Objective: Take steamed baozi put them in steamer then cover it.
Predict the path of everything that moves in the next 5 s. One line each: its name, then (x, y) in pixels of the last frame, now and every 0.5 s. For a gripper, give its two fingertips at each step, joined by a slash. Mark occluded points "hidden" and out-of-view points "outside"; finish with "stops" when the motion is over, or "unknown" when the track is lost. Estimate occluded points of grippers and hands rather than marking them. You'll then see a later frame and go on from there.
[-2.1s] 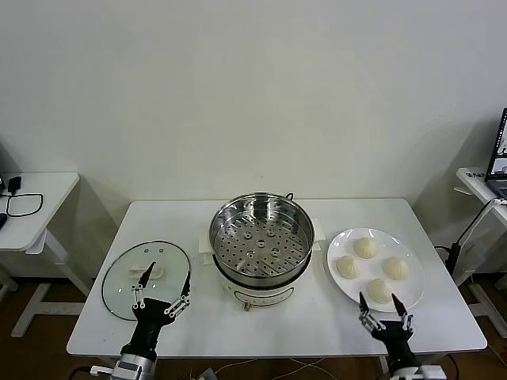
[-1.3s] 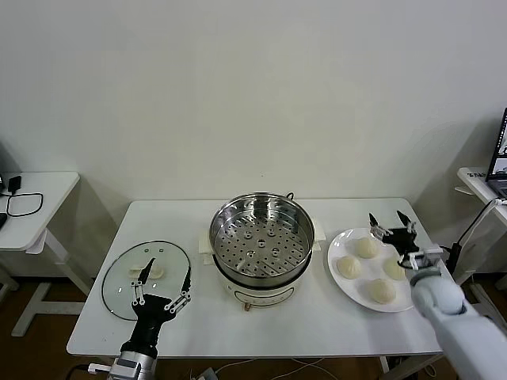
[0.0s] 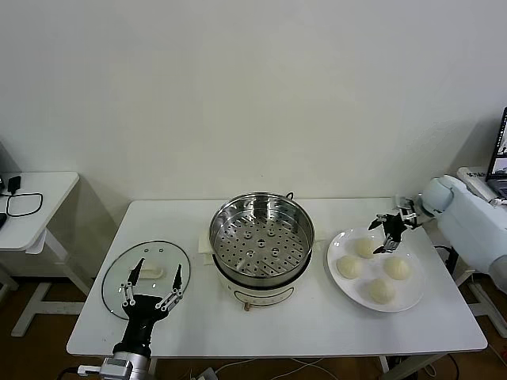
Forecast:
white baozi: (366, 247) (366, 247) (359, 230) (341, 206) (308, 202) (283, 211) (257, 219) stops
robot's left gripper: (141, 259)/(180, 265) (141, 262)/(179, 267) (138, 261)/(176, 266) (136, 257)/(176, 262) (134, 256)/(174, 261) (132, 255)/(173, 259) (130, 256)/(170, 259) (130, 253)/(171, 256) (132, 250)/(173, 254) (128, 253)/(169, 256) (129, 254)/(169, 257)
robot's right gripper: (372, 232)/(377, 256) (365, 236)/(371, 259) (362, 232)/(369, 251) (316, 186)/(330, 203) (258, 198)/(279, 206) (249, 217)/(271, 220) (247, 219)/(275, 222) (283, 194)/(308, 211) (349, 221)/(365, 245) (351, 243)/(362, 268) (348, 252)/(359, 277)

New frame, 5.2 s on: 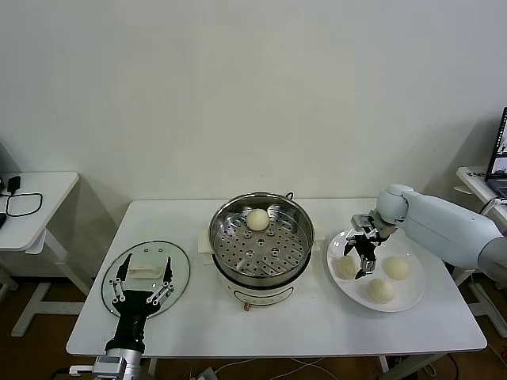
white baozi: (349, 267) (347, 266) (324, 233) (294, 206) (250, 226) (233, 237) stops
robot's right gripper: (348, 255)/(359, 279) (348, 256)/(356, 275) (341, 218)/(351, 237) (283, 200)/(294, 219) (245, 220)/(255, 238) (231, 229)/(240, 247) (231, 225)/(243, 249) (283, 205)/(298, 230) (361, 231)/(377, 257) (378, 267)/(394, 294) (379, 276)/(394, 302)

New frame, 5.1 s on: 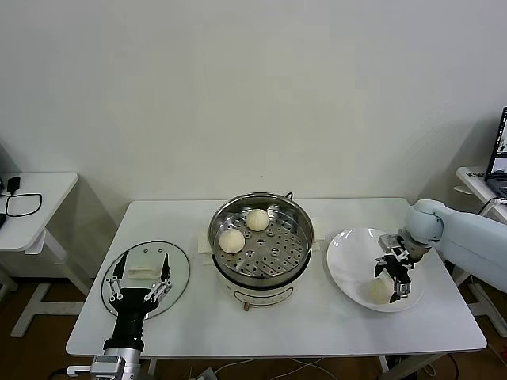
white baozi: (381, 291) (381, 288) (351, 244) (294, 229) (267, 251) (263, 261) stops
robot's left gripper: (125, 251)/(166, 254) (123, 250)/(165, 252) (123, 247)/(165, 249) (121, 246)/(163, 248) (118, 247)/(161, 248) (117, 248)/(160, 249) (118, 248)/(161, 250) (120, 246)/(162, 248) (117, 248)/(160, 249) stops
robot's right gripper: (380, 277)/(394, 304) (381, 277)/(392, 298) (345, 228)/(360, 248) (278, 218)/(302, 229) (254, 251)/(279, 251) (250, 265)/(279, 260) (258, 233)/(290, 236) (345, 199)/(364, 223) (393, 231)/(405, 256) (397, 250)/(407, 275) (394, 257)/(402, 278)

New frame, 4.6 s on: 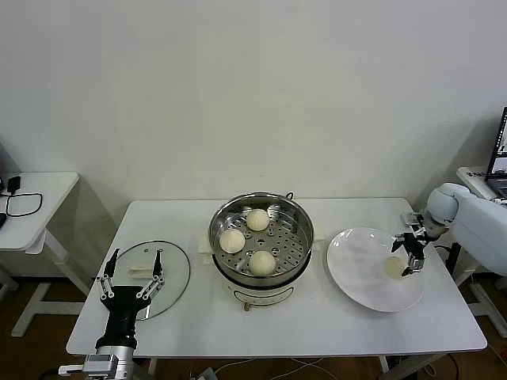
white baozi: (396, 268) (395, 266) (363, 251) (323, 234) (290, 222) (287, 233) (285, 237) stops
robot's left gripper: (115, 249)/(158, 250) (114, 248)/(157, 249) (118, 245)/(160, 247) (123, 247)/(164, 249) (119, 246)/(160, 248) (115, 246)/(157, 248) (114, 244)/(156, 246) (114, 234)/(157, 239) (126, 227)/(162, 239) (140, 246)/(159, 264) (143, 260)/(154, 277)
robot's right gripper: (397, 252)/(406, 276) (395, 257)/(402, 277) (378, 226)/(386, 245) (307, 200)/(317, 219) (287, 216)/(297, 234) (282, 225)/(293, 244) (279, 218)/(292, 243) (268, 183)/(271, 215) (324, 141)/(297, 160) (381, 192)/(349, 194) (397, 219)/(365, 217)

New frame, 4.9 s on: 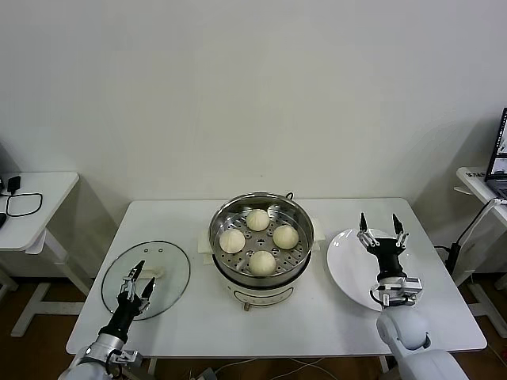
glass lid with white handle: (146, 280) (146, 280) (146, 280) (146, 280) (141, 276) (124, 237) (179, 213) (247, 226) (263, 229) (263, 233) (262, 234)
robot's left gripper: (144, 259)/(155, 277) (140, 255)/(149, 272) (141, 248)/(149, 264) (143, 249)/(148, 260) (144, 252)/(146, 255) (117, 215)/(119, 218) (169, 182)/(171, 185) (243, 192)/(244, 195) (266, 196)/(266, 199) (268, 202)/(268, 205) (267, 204)/(267, 207)
robot's right gripper: (397, 216)/(365, 214) (397, 228)/(365, 226) (398, 236)/(367, 233) (400, 235)/(368, 233) (400, 234)/(367, 232) (398, 233)/(366, 231) (400, 232)/(367, 228) (400, 231)/(367, 228) (396, 232)/(364, 228) stops

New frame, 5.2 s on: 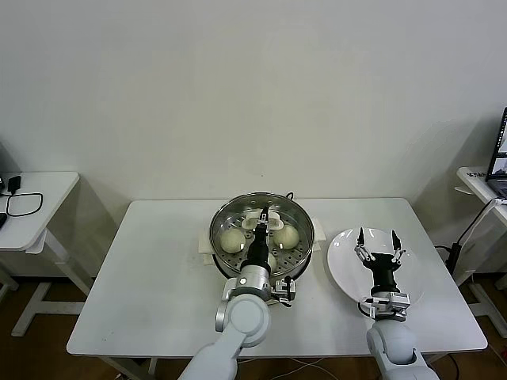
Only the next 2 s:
robot's left gripper: (267, 206)/(267, 209) (265, 204)/(265, 213) (260, 207)/(261, 224) (198, 185)/(222, 207) (148, 207)/(181, 217)
robot's right gripper: (396, 232)/(364, 229) (395, 232)/(363, 229) (395, 229)/(362, 226) (388, 237)/(357, 236) (385, 245)/(355, 243)

